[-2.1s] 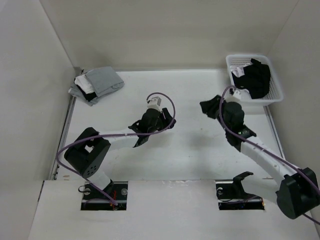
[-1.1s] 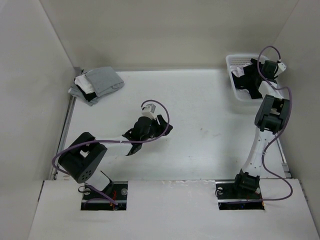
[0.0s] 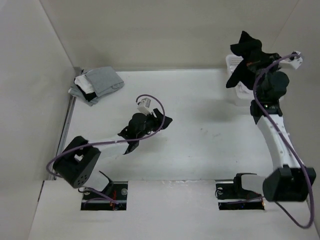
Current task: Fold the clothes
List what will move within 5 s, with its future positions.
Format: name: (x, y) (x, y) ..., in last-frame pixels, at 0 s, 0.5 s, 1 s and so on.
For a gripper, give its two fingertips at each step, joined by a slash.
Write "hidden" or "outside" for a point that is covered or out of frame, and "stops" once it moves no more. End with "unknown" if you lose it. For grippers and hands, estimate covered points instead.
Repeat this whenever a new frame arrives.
black tank top: (246, 59) (206, 88) (188, 103) (171, 116) (171, 116) (171, 116) (169, 115) (166, 118) (162, 128) (168, 126) (166, 116)
robot's left gripper: (165, 119)/(171, 118) (134, 109)/(140, 107) (129, 124)/(135, 120) (160, 133)/(166, 132) (173, 125)/(179, 125) (174, 122)/(176, 122) (166, 112)/(167, 111) (122, 79)/(123, 79) (121, 60)/(122, 60) (135, 66)/(139, 64) (146, 107)/(151, 105)
robot's right gripper: (255, 46)/(255, 46) (209, 68)/(209, 68) (188, 88)/(191, 92) (186, 132)/(188, 132) (184, 139)/(189, 140) (179, 141)/(184, 143) (183, 134)/(183, 134) (224, 92)/(224, 92) (222, 65)/(222, 65) (193, 54)/(193, 55) (200, 84)/(200, 84)

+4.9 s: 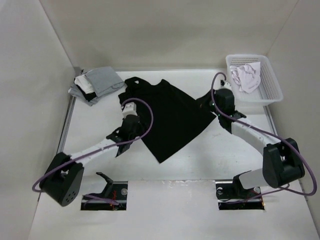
black tank top: (166, 116) (166, 116) (159, 114) (157, 114) (157, 114) (157, 114) (157, 114) (155, 114) (151, 115) stops
robot's left gripper: (140, 125)/(147, 123) (135, 131)/(141, 128) (129, 121)/(130, 120) (120, 106)/(123, 102) (137, 136)/(142, 133) (137, 156)/(141, 154) (139, 159)/(144, 155) (137, 155)/(138, 154) (114, 143)/(115, 142) (116, 144)/(117, 143) (117, 141)/(118, 140)
robot's right gripper: (198, 99)/(198, 99) (212, 110)/(215, 113) (205, 118)/(205, 118) (198, 126)/(202, 128) (206, 123)/(209, 125) (202, 123)/(205, 125) (201, 123)/(204, 125) (200, 123)/(203, 124) (194, 130)/(199, 132) (192, 137)/(194, 138) (192, 136)/(192, 136)

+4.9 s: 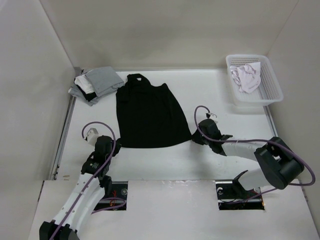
black tank top: (150, 115) (153, 111) (160, 109) (164, 91) (167, 54) (162, 89) (162, 117) (163, 111) (163, 98) (163, 92) (163, 92)
robot's left gripper: (117, 142)/(118, 141) (112, 111)/(113, 110) (52, 69)/(52, 68) (108, 62)/(109, 61) (101, 30)/(101, 29) (118, 108)/(119, 107) (122, 141)/(123, 140) (123, 120)/(124, 119) (122, 74)/(126, 68) (126, 109)/(130, 104) (125, 109)/(128, 105)
robot's right gripper: (192, 137)/(192, 137) (204, 108)/(204, 108) (266, 41)/(266, 41) (202, 48)/(202, 48) (220, 15)/(220, 15) (205, 108)/(205, 108) (201, 153)/(201, 153) (197, 110)/(197, 110) (197, 61)/(200, 65) (196, 99)/(196, 99) (196, 106)/(199, 108)

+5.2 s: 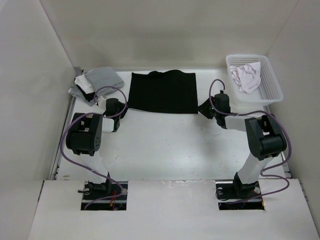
black tank top: (163, 92) (163, 92) (163, 92) (164, 95) (164, 116) (163, 134) (164, 127) (164, 132) (165, 135) (165, 136) (168, 135)
robot's left gripper: (125, 109)/(127, 105) (125, 108)/(126, 105) (126, 107)/(127, 105) (125, 108)/(126, 106) (105, 97)/(106, 97) (121, 103)/(122, 102) (123, 100)/(124, 99) (120, 119)/(121, 119) (120, 142)/(121, 140) (115, 140)/(117, 137) (121, 133)/(123, 130)
robot's right gripper: (197, 108)/(199, 110) (197, 112)/(201, 115) (197, 111)/(198, 112) (198, 110)/(198, 110) (216, 103)/(216, 103) (201, 100)/(201, 100) (201, 98)/(201, 98) (208, 125)/(208, 125) (209, 138)/(209, 138) (201, 133)/(205, 136) (199, 129)/(199, 129)

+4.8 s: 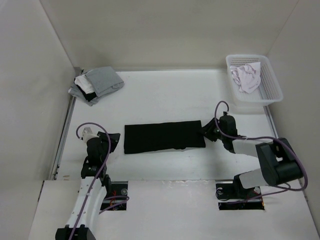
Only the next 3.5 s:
black tank top: (165, 136) (173, 133) (173, 132) (167, 133) (162, 134) stops
robot's left gripper: (116, 137)/(118, 134) (131, 135)/(133, 132) (142, 128)/(144, 126) (128, 120)/(130, 118) (132, 124)/(134, 122) (150, 133)/(153, 131) (133, 124)/(136, 122) (117, 132)/(123, 128)
robot's right gripper: (198, 130)/(201, 132) (207, 122)/(207, 122) (190, 114)/(190, 114) (153, 121)/(155, 121) (155, 124)/(155, 124) (173, 138)/(173, 138) (177, 127)/(181, 127) (206, 119)/(206, 119)

